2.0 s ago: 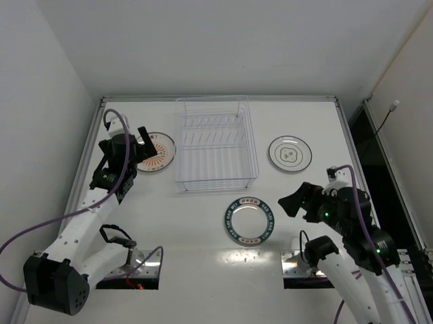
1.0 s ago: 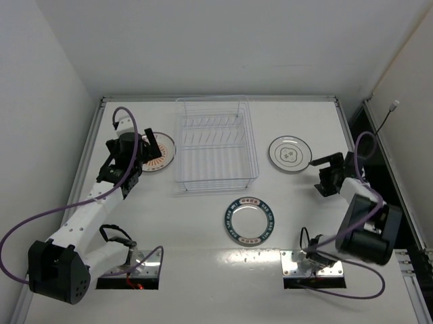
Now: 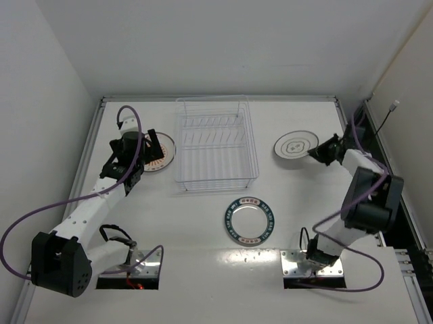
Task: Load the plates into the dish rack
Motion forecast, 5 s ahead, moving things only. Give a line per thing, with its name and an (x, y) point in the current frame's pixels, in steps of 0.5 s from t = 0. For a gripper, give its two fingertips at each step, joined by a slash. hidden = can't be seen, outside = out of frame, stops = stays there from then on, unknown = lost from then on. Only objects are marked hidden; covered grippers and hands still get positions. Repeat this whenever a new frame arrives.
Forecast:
white plate with thin black rings: (296, 144) (269, 124) (254, 116) (244, 120) (241, 123) stops
green-rimmed plate: (250, 221) (250, 221) (250, 221) (250, 221) (250, 221) (250, 221) (254, 221) (254, 223) (250, 221) (245, 217) (263, 194)
robot's right gripper: (310, 151)/(310, 151) (285, 99)/(285, 99) (273, 116)/(273, 116) (255, 118)/(260, 118) (279, 142)/(297, 146) (268, 216)/(282, 224) (260, 219)/(270, 230) (273, 213)/(287, 223) (267, 219)/(278, 229) (265, 224)/(265, 224) (280, 202)/(280, 202)

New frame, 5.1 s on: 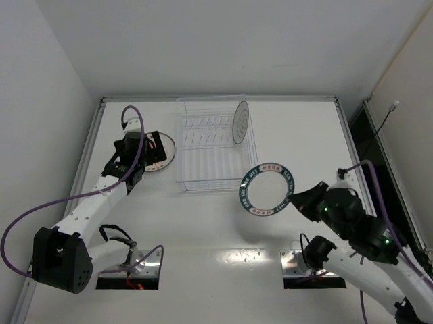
green-rimmed plate: (267, 189) (251, 115) hidden hidden hidden hidden (235, 123) stops
robot's left gripper: (137, 155)/(161, 150) (136, 155)/(160, 150) (136, 155)/(160, 150) (136, 156)/(160, 150) (136, 156)/(160, 150) (136, 157)/(160, 151) (137, 158)/(160, 152) (135, 162)/(159, 157) (143, 167)/(166, 165) (139, 172)/(161, 165) (133, 180)/(139, 161)
robot's right gripper: (288, 194)/(288, 194) (268, 117)/(268, 117) (243, 105)/(243, 105) (245, 109)/(245, 109) (244, 101)/(244, 101) (246, 103)/(246, 103) (240, 116)/(244, 115) (223, 185)/(244, 177) (210, 247)/(230, 236) (223, 241)/(244, 232) (240, 238)/(260, 235)

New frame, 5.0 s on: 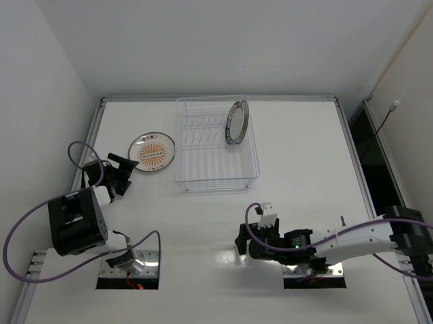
orange sunburst plate: (152, 152) (152, 152) (147, 154) (145, 133) (181, 136) (201, 138) (204, 136) (205, 131) (216, 124) (229, 122) (227, 121)
robot's left gripper: (132, 181)/(139, 163) (141, 171)/(144, 159) (138, 168)/(138, 168) (123, 149)/(123, 149) (163, 152)/(163, 152) (183, 155)/(183, 155) (181, 150)/(181, 150) (184, 151)/(184, 151) (142, 151)/(162, 139) (111, 166)/(136, 155) (113, 166)/(138, 156)
robot's right gripper: (239, 238)/(260, 235) (240, 237)/(260, 235) (240, 238)/(260, 236) (234, 233)/(254, 231) (258, 195)/(264, 195) (246, 191)/(258, 190) (226, 161)/(239, 164) (222, 146)/(222, 146) (247, 114)/(247, 114) (243, 124)/(243, 124) (232, 121)/(244, 120)

